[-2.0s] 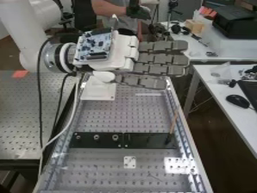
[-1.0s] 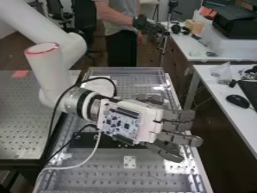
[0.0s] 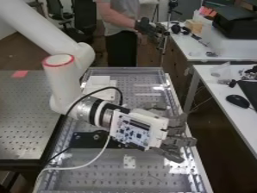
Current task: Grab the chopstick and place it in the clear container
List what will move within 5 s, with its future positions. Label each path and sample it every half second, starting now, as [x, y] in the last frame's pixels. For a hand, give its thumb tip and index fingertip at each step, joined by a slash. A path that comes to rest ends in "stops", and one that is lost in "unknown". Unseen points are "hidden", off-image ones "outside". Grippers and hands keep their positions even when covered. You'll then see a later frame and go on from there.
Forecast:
wooden chopstick: [174, 122] [174, 122] [174, 122] [174, 122] [174, 122] hidden hidden hidden hidden [178, 59] [157, 61]
five-fingered robot hand: [168, 108]/[186, 115] [170, 108]/[186, 114] [172, 108]/[186, 114] [173, 108]/[186, 113] [173, 109]/[185, 113] [173, 111]/[180, 113] [176, 99]/[183, 99] [179, 83]/[188, 82] [183, 66]/[193, 64] [173, 48]/[181, 47] [153, 54]/[160, 53]
human hand, black glove on the left: [157, 28]/[159, 37] [157, 28]/[158, 37] [157, 29]/[158, 38] [158, 29]/[157, 39] [158, 30]/[157, 40] [157, 33]/[156, 40] [158, 25]/[158, 30] [159, 14]/[159, 19] [160, 3]/[161, 7] outside outside

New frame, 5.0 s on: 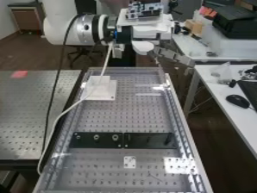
wooden chopstick: [157, 61] [144, 63] [140, 64] [140, 71] [139, 75] [139, 77] [143, 85] [145, 87] stops
five-fingered robot hand: [153, 54]/[160, 53] [142, 55]/[148, 55] [140, 57]/[145, 57] [141, 66]/[145, 67] [140, 72]/[144, 73] [139, 74]/[143, 75] [141, 71]/[149, 80] [148, 64]/[160, 75] [153, 44]/[175, 48] [144, 20]/[172, 21] [146, 10]/[184, 7]
human hand, black glove on the left: outside [147, 4]/[146, 8] [148, 5]/[147, 10] [150, 8]/[148, 13] [151, 11]/[149, 16] [152, 12]/[150, 16] [155, 9]/[151, 17] [157, 3]/[155, 8] outside outside outside
human hand, bare on the right: outside outside outside outside outside outside outside outside outside [189, 28]/[196, 27] [212, 17]/[222, 13]

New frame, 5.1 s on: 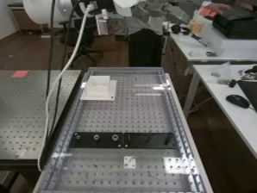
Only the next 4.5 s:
five-fingered robot hand: [149, 10]/[189, 6] [155, 10]/[207, 6] [157, 10]/[216, 5] [157, 9]/[217, 2] [157, 8]/[215, 1] [156, 8]/[214, 1] [155, 8]/[212, 1] [153, 10]/[207, 3] [150, 18]/[200, 17] [143, 22]/[189, 23]
human hand, bare on the right: [220, 13]/[231, 8] [225, 15]/[236, 11] [225, 15]/[236, 11] [225, 15]/[236, 11] [225, 15]/[236, 10] [220, 17]/[230, 14] [193, 30]/[198, 33] [164, 47]/[166, 52] [161, 48]/[163, 52] outside

